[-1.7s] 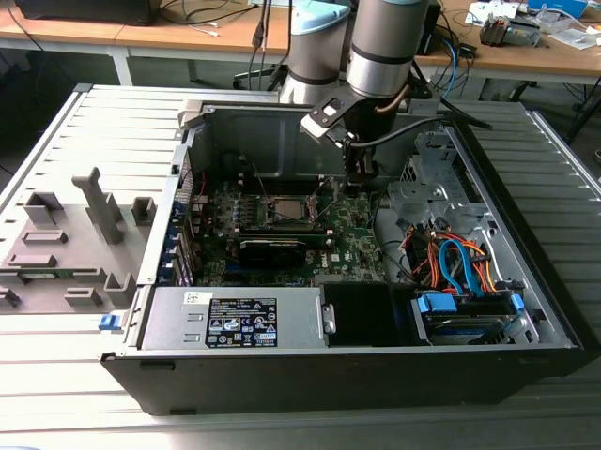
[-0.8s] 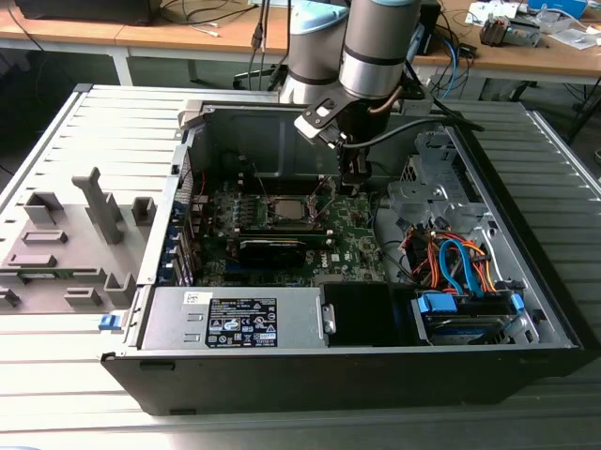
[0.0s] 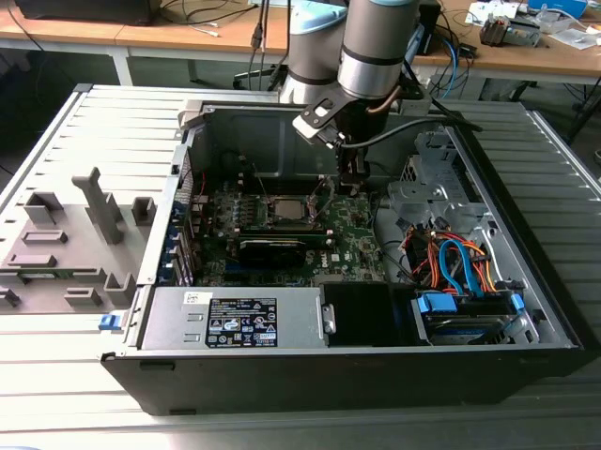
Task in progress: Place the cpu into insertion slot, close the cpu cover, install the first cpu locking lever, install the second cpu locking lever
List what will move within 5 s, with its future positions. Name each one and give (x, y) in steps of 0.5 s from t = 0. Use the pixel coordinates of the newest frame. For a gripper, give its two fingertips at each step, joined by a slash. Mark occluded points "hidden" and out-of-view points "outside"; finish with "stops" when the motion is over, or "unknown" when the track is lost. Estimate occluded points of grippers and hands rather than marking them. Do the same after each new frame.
gripper: (343, 193)/(343, 193) (340, 193)/(340, 193) (338, 193)/(338, 193) (337, 193)/(337, 193) (335, 193)/(335, 193) (333, 193)/(333, 193) (332, 193)/(332, 193) stops

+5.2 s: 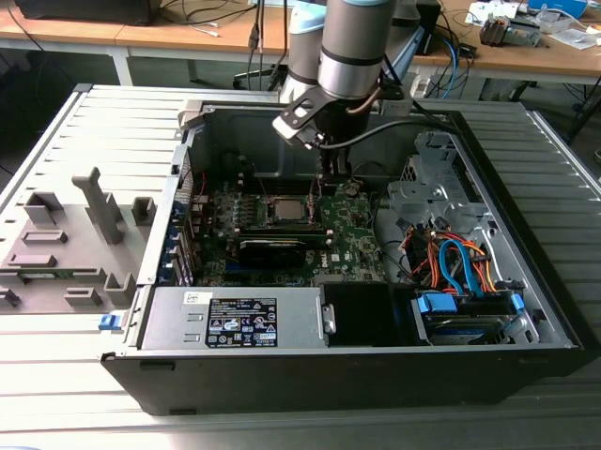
metal cpu cover: (315, 195) (314, 195) (313, 195) (312, 195) (312, 195) (311, 195) (311, 195) (304, 199) (298, 203) (292, 207) (289, 209)
gripper: (327, 194)/(327, 194) (326, 194)/(326, 194) (325, 194)/(325, 194) (324, 194)/(324, 194) (324, 195)/(324, 194) (323, 195)/(323, 195) (323, 195)/(323, 195) (323, 196)/(322, 195) (322, 196)/(322, 196) (318, 196)/(318, 196) (311, 198)/(311, 198)

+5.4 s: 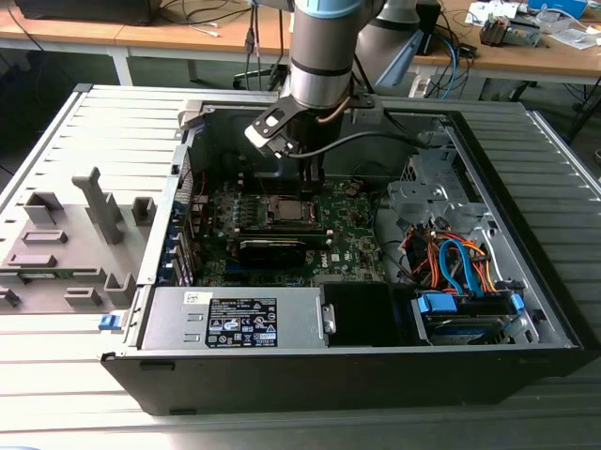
gripper: (305, 200)/(305, 200) (300, 202)/(300, 201) (295, 204)/(295, 204) (291, 206)/(291, 206) (287, 208)/(287, 207) (282, 209)/(282, 209) stops

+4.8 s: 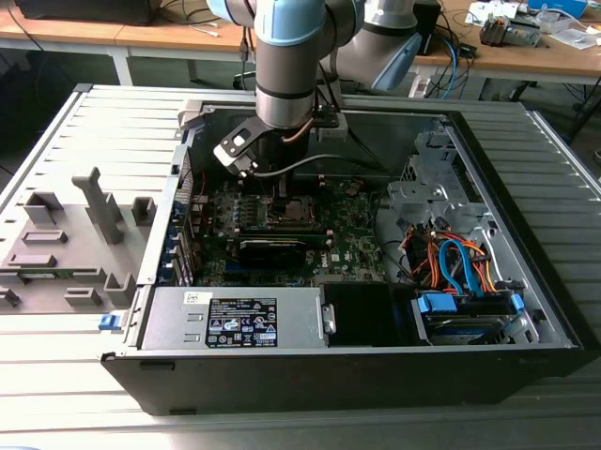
gripper: (279, 214)/(279, 214) (280, 210)/(280, 210) (282, 206)/(282, 206) (283, 200)/(283, 200) (283, 196)/(283, 195) stops

